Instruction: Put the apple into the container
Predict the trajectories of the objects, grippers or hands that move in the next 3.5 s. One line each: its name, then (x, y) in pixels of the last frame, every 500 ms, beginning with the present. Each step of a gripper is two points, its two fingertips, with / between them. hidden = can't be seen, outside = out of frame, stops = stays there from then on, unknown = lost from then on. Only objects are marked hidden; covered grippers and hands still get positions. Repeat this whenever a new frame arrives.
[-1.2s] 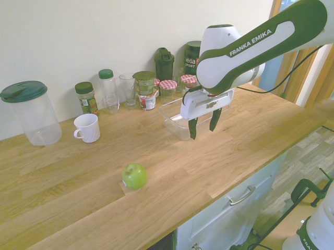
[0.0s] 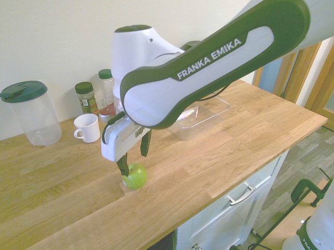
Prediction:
green apple: (134, 176) (134, 176) (134, 169) (136, 156) (173, 97) (196, 104) (198, 113) (196, 115)
robot gripper: (126, 176)/(145, 156) (124, 189)/(141, 168) (126, 182)/(142, 163) (130, 169)/(145, 152) (165, 105)/(182, 97) (188, 111)/(204, 104) (190, 120)/(205, 113) (188, 122)/(204, 115)

